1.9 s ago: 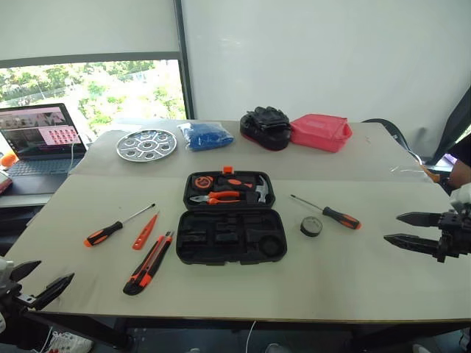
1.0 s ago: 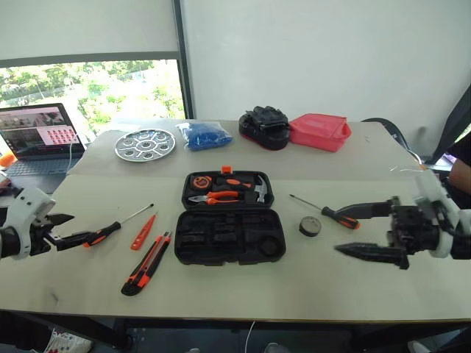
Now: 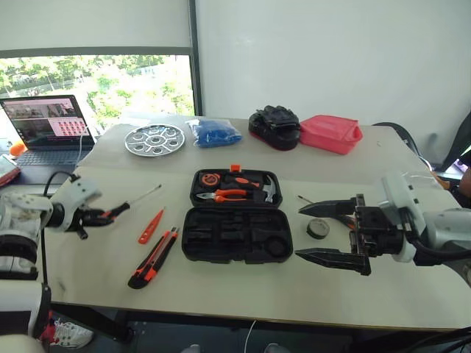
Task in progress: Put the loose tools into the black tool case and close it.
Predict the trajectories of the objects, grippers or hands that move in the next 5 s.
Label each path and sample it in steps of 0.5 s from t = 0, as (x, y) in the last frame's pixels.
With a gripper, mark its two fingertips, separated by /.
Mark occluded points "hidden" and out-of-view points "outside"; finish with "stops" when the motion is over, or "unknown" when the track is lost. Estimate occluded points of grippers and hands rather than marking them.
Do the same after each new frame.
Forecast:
black and orange screwdriver: (122, 209) (199, 185) (218, 209) (222, 215) (220, 216) (222, 216) (224, 217) (224, 217) (219, 218) stops
left gripper: (109, 213)/(115, 220) (185, 185)/(188, 196) (208, 207)/(206, 217) (211, 212)/(210, 223) (222, 212)/(220, 218) (230, 213)/(228, 218) (235, 214)/(233, 219) (241, 182)/(242, 197) (244, 165)/(245, 190) (243, 158)/(246, 191) (240, 155)/(240, 188)
right gripper: (298, 211)/(294, 252) (306, 208)/(296, 245) (313, 208)/(299, 241) (316, 208)/(300, 240) (316, 210)/(301, 243) (316, 213)/(301, 245) (316, 213)/(300, 244) (356, 216)/(333, 239) (387, 213)/(364, 234) (375, 198)/(356, 219) (354, 202)/(338, 221)

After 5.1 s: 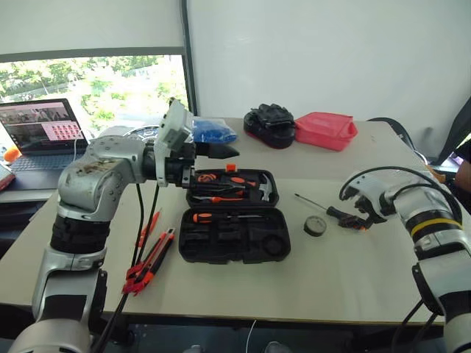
black and orange screwdriver: (338, 215) (338, 210) (303, 213) (268, 217) (247, 220) (250, 225) stops
left gripper: (240, 154)/(238, 187) (235, 155)/(239, 191) (212, 166)/(216, 202) (189, 177)/(193, 212) (178, 185)/(182, 219) (181, 185)/(185, 219) (182, 180)/(186, 214) (180, 181)/(184, 214) (180, 180)/(184, 213) (181, 176)/(185, 210) (182, 174)/(186, 208)
right gripper: (353, 205)/(338, 224) (352, 211)/(343, 220) (319, 212)/(312, 222) (286, 214)/(281, 223) (265, 215)/(261, 225) (260, 218)/(256, 225) (252, 216)/(250, 223) (248, 222)/(245, 228) (244, 221)/(241, 226) stops

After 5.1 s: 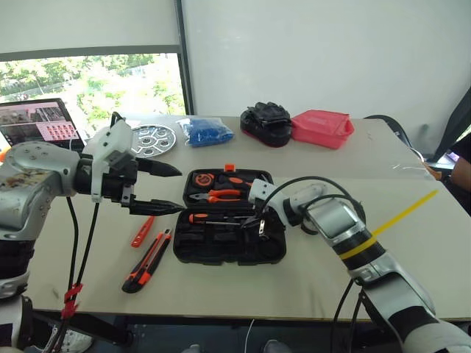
orange voltage tester pen: (144, 231) (143, 231) (142, 232) (143, 231) (145, 230) (146, 229) (146, 229) (143, 230) (138, 232) stops
left gripper: (183, 174)/(186, 208) (185, 176)/(188, 210) (185, 177)/(188, 211) (170, 191)/(178, 223) (107, 225)/(124, 251) (59, 247)/(82, 267) (122, 220)/(136, 233) (147, 213)/(155, 221) (143, 218)/(149, 222) (141, 220)/(147, 226) (135, 223)/(146, 234)
right gripper: (243, 222)/(241, 227) (242, 220)/(240, 225) (241, 220)/(239, 225) (244, 199)/(243, 204) (253, 191)/(253, 210) (260, 201)/(259, 237) (259, 202)/(254, 240) (264, 202)/(255, 241) stops

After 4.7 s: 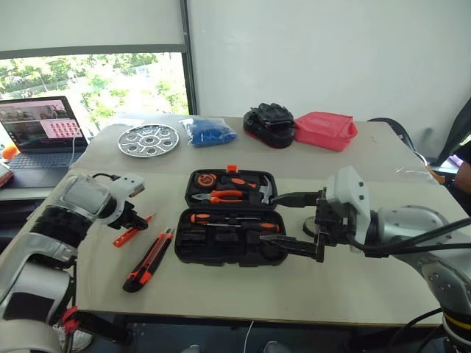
orange voltage tester pen: (132, 232) (138, 229) (140, 223) (180, 202) (207, 220) (213, 229) stops
left gripper: (140, 221)/(147, 227) (132, 224)/(146, 238) (135, 220)/(144, 229) (174, 199)/(178, 207) (202, 215)/(200, 225) (208, 224)/(206, 234) (208, 226)/(205, 236) (202, 214)/(196, 233) (213, 218)/(210, 223) (210, 219)/(208, 223) (212, 224)/(210, 229)
right gripper: (270, 201)/(260, 238) (265, 203)/(255, 238) (271, 210)/(261, 246) (280, 219)/(272, 257) (287, 219)/(275, 255) (288, 217)/(274, 252) (287, 217)/(272, 251) (285, 218)/(270, 253) stops

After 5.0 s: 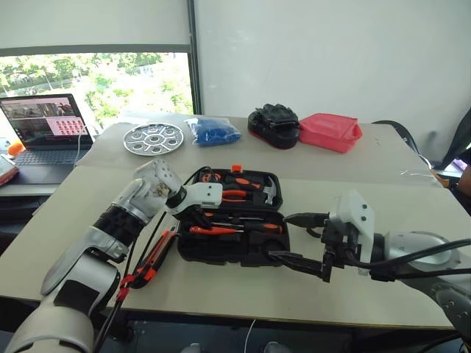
black and orange utility knife: (152, 258) (151, 259) (150, 260) (149, 262) (151, 260) (152, 260) (149, 252) (148, 231) (146, 210) (208, 223) (219, 245)
left gripper: (212, 224)/(210, 229) (206, 226)/(204, 230) (202, 227)/(199, 232) (179, 217)/(181, 226) (114, 238)/(128, 254) (111, 249)/(132, 265) (143, 244)/(161, 257) (143, 226)/(156, 237) (143, 208)/(151, 216) (202, 215)/(199, 232) (214, 237)/(210, 252)
right gripper: (283, 219)/(268, 253) (282, 218)/(267, 252) (282, 217)/(267, 250) (282, 214)/(268, 246) (277, 210)/(268, 243) (272, 210)/(266, 246) (271, 216)/(263, 253) (272, 218)/(263, 254) (273, 219)/(263, 256) (274, 218)/(264, 255) (275, 223)/(264, 259)

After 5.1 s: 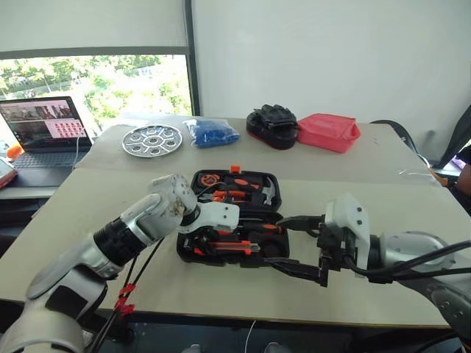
left gripper: (216, 240)/(212, 254) (211, 241)/(211, 260) (215, 235)/(215, 248) (219, 235)/(215, 240) (218, 241)/(215, 245) (219, 246)/(216, 250) (224, 247)/(221, 252) (235, 242)/(232, 247) (239, 214)/(237, 224) (230, 198)/(231, 218) (220, 183)/(225, 213)
right gripper: (275, 224)/(263, 260) (275, 224)/(263, 260) (276, 224)/(264, 260) (276, 224)/(264, 260) (276, 224)/(264, 260) (275, 224)/(264, 260) (275, 223)/(264, 259) (278, 224)/(266, 260) (293, 221)/(281, 252) (306, 220)/(293, 245) (318, 219)/(306, 237)

